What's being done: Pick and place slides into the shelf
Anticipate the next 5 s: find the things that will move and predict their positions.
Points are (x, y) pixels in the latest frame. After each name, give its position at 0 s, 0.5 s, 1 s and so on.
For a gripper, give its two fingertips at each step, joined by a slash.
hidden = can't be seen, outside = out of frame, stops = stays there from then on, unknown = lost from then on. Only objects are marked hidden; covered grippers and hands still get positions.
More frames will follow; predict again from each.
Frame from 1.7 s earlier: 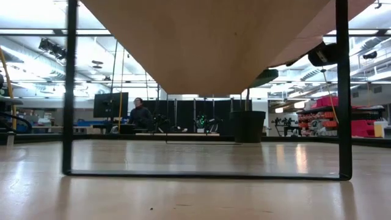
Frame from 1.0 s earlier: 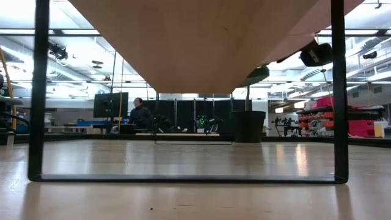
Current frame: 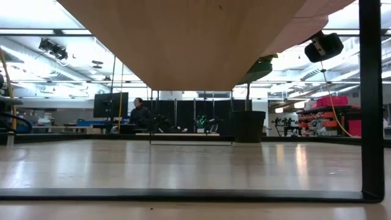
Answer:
right gripper: (260, 58)/(272, 54) (262, 58)/(275, 54) (263, 54)/(276, 51) (263, 51)/(276, 48) (262, 49)/(274, 45) (260, 44)/(273, 40) (260, 38)/(272, 35) (257, 34)/(269, 31) (253, 32)/(265, 29) (249, 32)/(261, 29) (246, 32)/(259, 29)

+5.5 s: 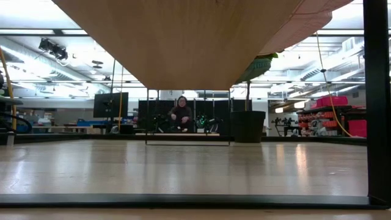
right gripper: (244, 33)/(257, 30) (244, 33)/(257, 30) (244, 34)/(257, 31) (242, 37)/(255, 34) (241, 40)/(253, 37) (238, 48)/(250, 45) (237, 45)/(249, 42) stops

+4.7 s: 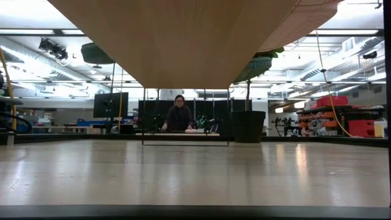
wooden shelf with black metal frame: (185, 55) (185, 55) (185, 55) (185, 55) (185, 54) (186, 52) (186, 49) (186, 46) stops
pink slide: (290, 13) (290, 13) (290, 13) (290, 13) (290, 13) (293, 10) (295, 7) (297, 5) (298, 6) (299, 8) (299, 9)
green slide: (114, 53) (112, 48) (114, 49) (111, 47) (110, 46) (110, 46) (110, 46) (110, 46) (109, 45) (108, 43) (108, 42)
right gripper: (235, 43)/(247, 40) (235, 43)/(247, 40) (235, 43)/(247, 40) (237, 46)/(249, 43) (237, 48)/(249, 45) (239, 49)/(250, 46) (240, 51)/(251, 47) (241, 51)/(252, 48) (242, 53)/(253, 50) (243, 55)/(254, 52) (246, 52)/(256, 48)

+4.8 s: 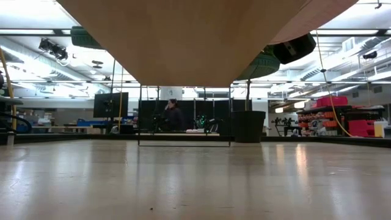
right gripper: (244, 55)/(254, 52) (249, 46)/(259, 43) (250, 36)/(261, 33) (248, 30)/(259, 27) (246, 30)/(257, 27) (245, 32)/(256, 29) (245, 34)/(256, 31) (245, 39)/(256, 36) (247, 45)/(258, 43) (248, 50)/(261, 51) (250, 55)/(265, 60)

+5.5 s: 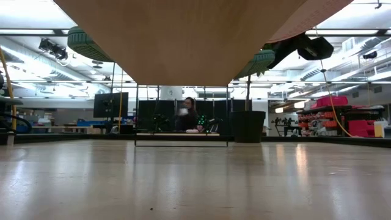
right gripper: (252, 61)/(269, 69) (283, 67)/(290, 70) (296, 34)/(304, 38) (306, 23)/(316, 20) (327, 28)/(334, 16) (326, 30)/(334, 21) (326, 13)/(332, 9) (326, 13)/(331, 9) (325, 13)/(330, 11) (324, 20)/(328, 17) (319, 30)/(323, 28)

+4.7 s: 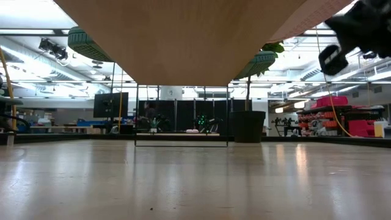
left gripper: outside outside outside outside outside (98, 11)/(110, 11) (94, 16)/(106, 16) (97, 31)/(107, 31) (99, 44)/(108, 44) (100, 50)/(109, 50) (100, 50)/(109, 50)
right gripper: (323, 22)/(327, 20) (316, 36)/(319, 34) (309, 50)/(311, 47) (307, 53)/(310, 50) stops

